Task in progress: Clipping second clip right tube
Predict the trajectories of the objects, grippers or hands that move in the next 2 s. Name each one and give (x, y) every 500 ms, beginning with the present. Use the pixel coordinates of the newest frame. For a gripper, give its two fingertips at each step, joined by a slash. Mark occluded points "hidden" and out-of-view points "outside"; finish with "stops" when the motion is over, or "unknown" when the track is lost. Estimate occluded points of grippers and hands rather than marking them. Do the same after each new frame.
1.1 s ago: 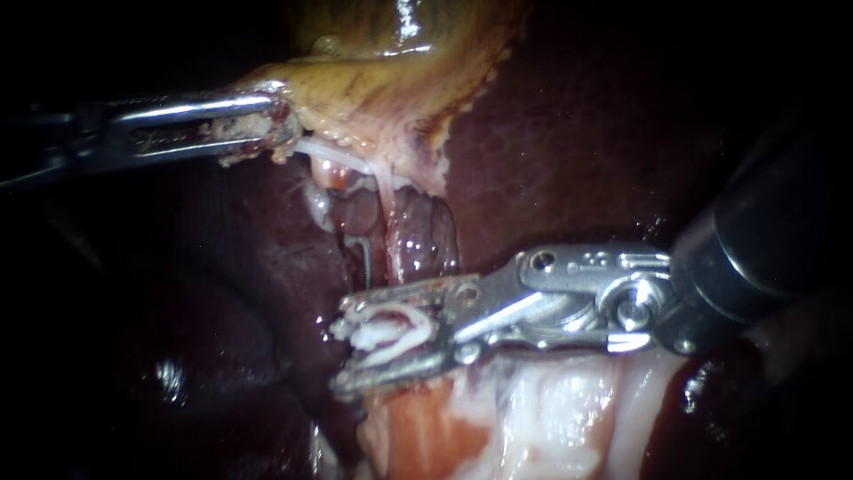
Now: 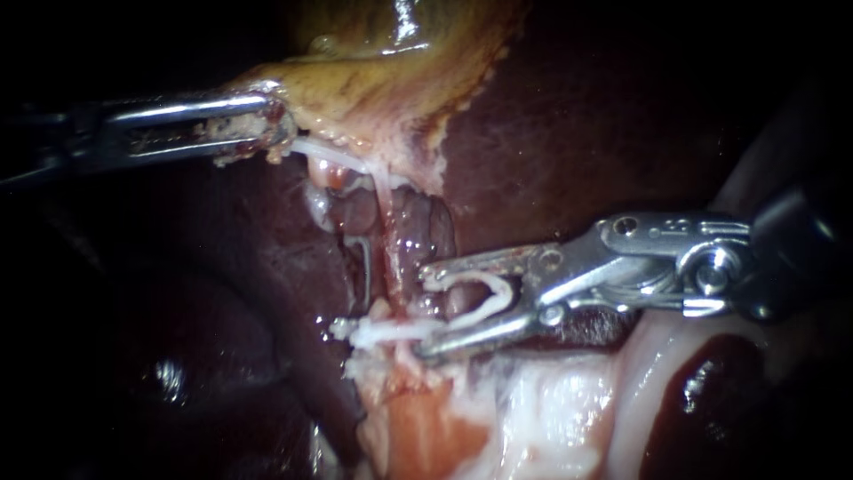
white surgical clip: (471, 300) (399, 313) (393, 337) (389, 344) (385, 349)
right gripper: (422, 272)/(417, 351) (355, 287)/(346, 364) (340, 309)/(335, 392) (332, 329)/(329, 389) (325, 345)/(324, 387)

